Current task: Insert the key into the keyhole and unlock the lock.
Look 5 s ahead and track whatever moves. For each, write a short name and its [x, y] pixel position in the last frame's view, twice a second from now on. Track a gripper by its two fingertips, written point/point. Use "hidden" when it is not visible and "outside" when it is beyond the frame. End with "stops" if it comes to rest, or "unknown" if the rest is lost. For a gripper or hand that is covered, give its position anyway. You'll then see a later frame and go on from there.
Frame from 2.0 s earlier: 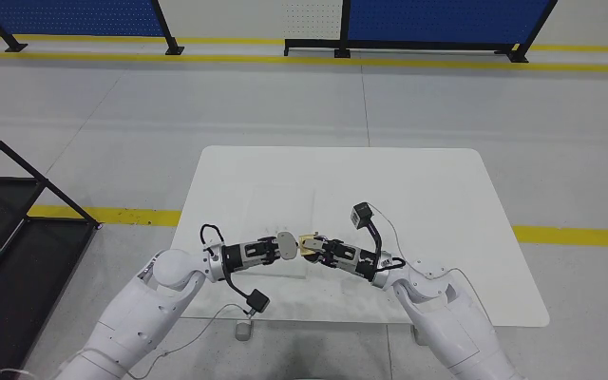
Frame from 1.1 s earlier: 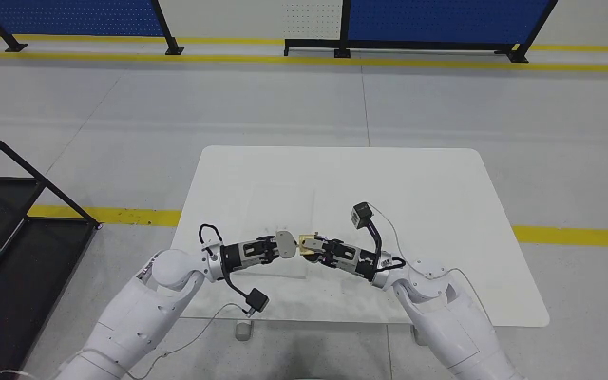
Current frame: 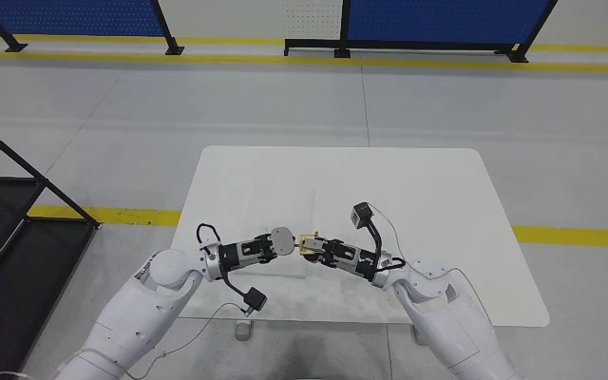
robot's left gripper: [294, 238]/[293, 248] [282, 236]/[281, 253] [274, 230]/[265, 265] [263, 208]/[263, 258] [261, 190]/[266, 248] [274, 205]/[277, 256] [272, 199]/[277, 249] [269, 172]/[280, 216] [272, 176]/[282, 202] [274, 199]/[275, 200] [276, 227]/[275, 218]

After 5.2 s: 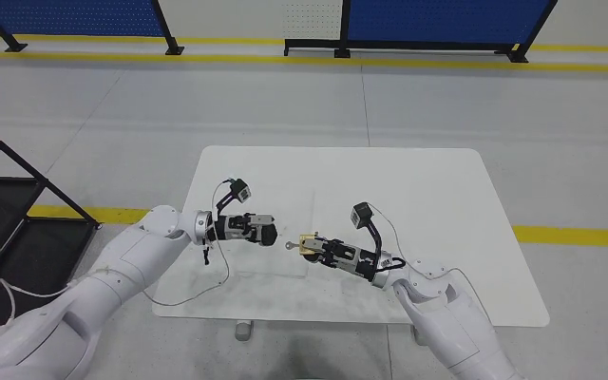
robot's left gripper: [276, 235]/[271, 217] [276, 235]/[269, 214] [259, 231]/[248, 195] [265, 253]/[254, 226] [282, 254]/[275, 228] [283, 253]/[277, 229] [292, 251]/[286, 234] [291, 247]/[287, 237] [290, 247]/[289, 243] stops

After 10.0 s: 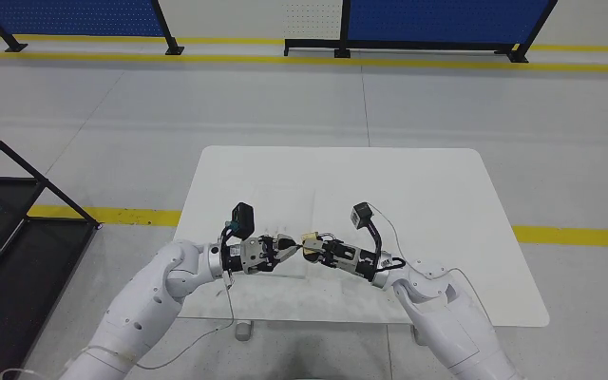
brass padlock: [315, 243] [315, 243] [315, 243] [315, 243] [315, 243] [317, 242] [340, 242] [349, 244] [349, 245] [350, 246] [339, 242]
small silver key: [300, 246] [300, 247] [300, 247] [300, 247] [300, 247] [303, 245] [328, 244] [338, 246] [339, 248] [339, 250] [330, 248]
robot's left gripper: [299, 246]/[299, 247] [298, 248]/[299, 248] [299, 248]/[299, 249] [293, 235]/[297, 254] [250, 204]/[268, 255] [243, 200]/[262, 249] stops
robot's right gripper: [302, 243]/[302, 243] [302, 243]/[302, 243] [302, 243]/[302, 243] [302, 243]/[302, 243] [302, 243]/[302, 243] [302, 243]/[302, 243] [328, 241]/[328, 242] [337, 242]/[338, 243] [339, 245]/[340, 246] [339, 246]/[340, 246] [330, 236]/[348, 249]

